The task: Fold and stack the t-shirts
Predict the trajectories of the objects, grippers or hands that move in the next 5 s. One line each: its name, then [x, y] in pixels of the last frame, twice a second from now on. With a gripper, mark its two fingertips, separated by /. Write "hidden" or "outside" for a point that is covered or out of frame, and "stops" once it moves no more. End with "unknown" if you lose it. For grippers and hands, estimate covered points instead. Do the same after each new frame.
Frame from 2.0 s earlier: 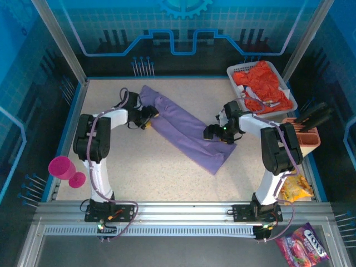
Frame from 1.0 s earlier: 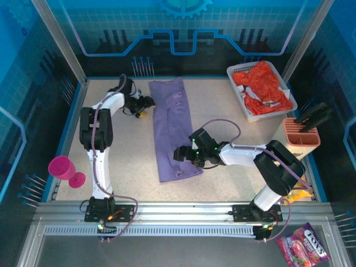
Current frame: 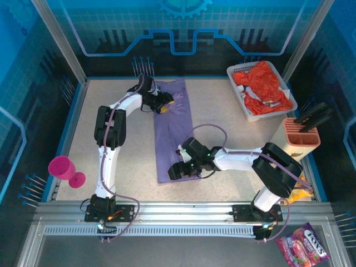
purple t-shirt: [174, 133] [174, 133] [174, 133] [174, 133] [174, 133] [174, 133] [174, 130] [173, 126] [173, 122] [172, 118] [172, 115]
robot's left gripper: [167, 107]/[174, 102] [167, 108]/[174, 103] [157, 114]/[166, 108] [149, 161]/[157, 156] [154, 177]/[162, 174] [157, 178]/[162, 175] [161, 177]/[164, 175] [164, 176]/[164, 176] [164, 155]/[164, 155] [159, 139]/[159, 138] [158, 121]/[158, 121]
robot's right gripper: [169, 175]/[182, 173] [176, 164]/[194, 160] [194, 157]/[204, 159] [198, 173]/[207, 176] [197, 174]/[204, 177] [196, 174]/[203, 177] [198, 175]/[201, 176] [197, 173]/[197, 173] [192, 154]/[193, 154] [190, 134]/[190, 134] [185, 119]/[185, 119]

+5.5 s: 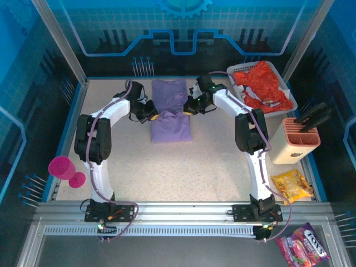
robot's left gripper: [156, 115]/[157, 115] [156, 115]/[159, 113] [150, 106]/[158, 100] [158, 122]/[165, 116] [159, 130]/[166, 124] [151, 129]/[158, 124] [151, 142]/[157, 138] [151, 143]/[156, 138] [152, 142]/[155, 139] stops
robot's right gripper: [183, 111]/[184, 111] [183, 113]/[184, 113] [179, 103]/[191, 110] [175, 114]/[184, 123] [175, 125]/[184, 134] [184, 124]/[193, 131] [188, 133]/[195, 138] [185, 137]/[192, 140] [186, 137]/[190, 139] [187, 136]/[188, 137] [187, 135]/[188, 135]

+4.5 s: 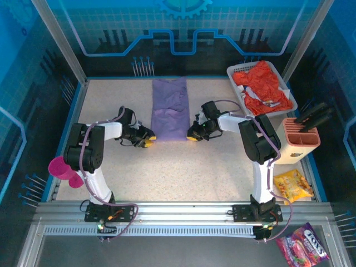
purple t-shirt: [170, 110] [172, 110] [174, 109] [175, 118] [176, 129] stops
robot's left gripper: [152, 141]/[155, 138] [153, 140]/[155, 137] [153, 132]/[154, 132] [155, 145]/[155, 144] [150, 162]/[157, 157] [151, 163]/[158, 159] [163, 158]/[169, 154] [158, 162]/[166, 159] [158, 165]/[165, 162] [159, 165]/[164, 161] [161, 164]/[165, 161]
robot's right gripper: [187, 136]/[188, 137] [187, 135]/[188, 135] [188, 135]/[188, 135] [193, 143]/[194, 144] [198, 158]/[199, 158] stops

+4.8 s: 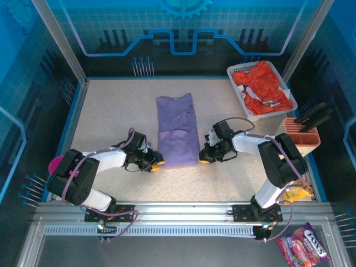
purple t-shirt: [177, 131] [178, 131] [179, 132] [181, 134] [182, 136] [181, 128] [182, 125] [182, 120] [181, 115] [180, 112] [180, 112]
robot's left gripper: [160, 164]/[164, 161] [162, 163]/[165, 161] [166, 157]/[166, 157] [163, 170]/[163, 170] [166, 152]/[166, 151] [166, 127]/[166, 127] [167, 116]/[167, 116] [166, 108]/[166, 108] [167, 105]/[167, 105] [164, 96]/[171, 89] [153, 101]/[160, 93]
robot's right gripper: [199, 159]/[199, 160] [199, 159]/[199, 160] [200, 158]/[201, 158] [204, 172]/[204, 172] [204, 156]/[204, 157] [198, 134]/[199, 134] [199, 119]/[199, 120] [197, 111]/[197, 111] [195, 105]/[195, 105] [192, 96]/[198, 101] [194, 100]/[206, 109]

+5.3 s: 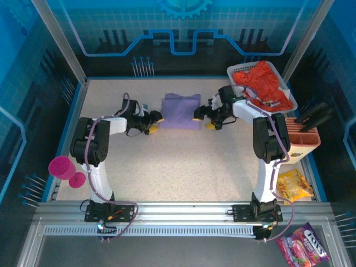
purple t-shirt: [181, 112] [181, 112] [181, 113] [180, 125] [183, 139] [184, 142] stops
robot's left gripper: [157, 125]/[164, 119] [163, 125]/[168, 121] [165, 123]/[166, 122] [165, 137]/[166, 137] [157, 160]/[166, 155] [157, 131]/[164, 128] [161, 126]/[168, 124] [163, 125]/[169, 124] [166, 126]/[171, 125] [167, 127]/[172, 127] [171, 128]/[171, 128]
robot's right gripper: [194, 118]/[206, 126] [190, 124]/[199, 128] [193, 126]/[195, 126] [196, 137]/[198, 138] [199, 158]/[208, 160] [202, 129]/[211, 132] [198, 123]/[205, 125] [196, 123]/[203, 124] [194, 126]/[199, 127] [194, 129]/[200, 129] [197, 132]/[199, 133]

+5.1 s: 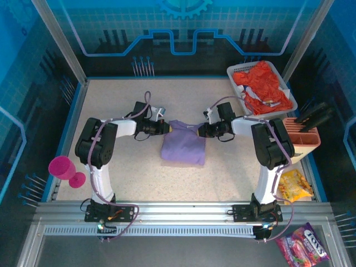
purple t-shirt: [184, 143] [186, 139] [187, 134] [189, 130] [191, 132] [194, 139] [195, 142] [195, 140] [194, 136] [190, 133] [187, 132]
robot's left gripper: [171, 129]/[171, 129] [171, 123]/[171, 123] [171, 118]/[171, 118] [173, 113]/[173, 113] [180, 130]/[181, 130] [186, 137]/[186, 137] [183, 134]/[183, 134] [179, 126]/[179, 126] [176, 124]/[176, 124] [171, 128]/[171, 128] [166, 134]/[166, 134]
robot's right gripper: [198, 132]/[198, 132] [201, 126]/[201, 126] [203, 118]/[203, 118] [204, 113]/[204, 113] [208, 123]/[208, 123] [214, 132]/[215, 132] [210, 125]/[210, 125] [203, 116]/[203, 116] [196, 110]/[197, 110] [188, 106]/[189, 106] [178, 104]/[189, 105]

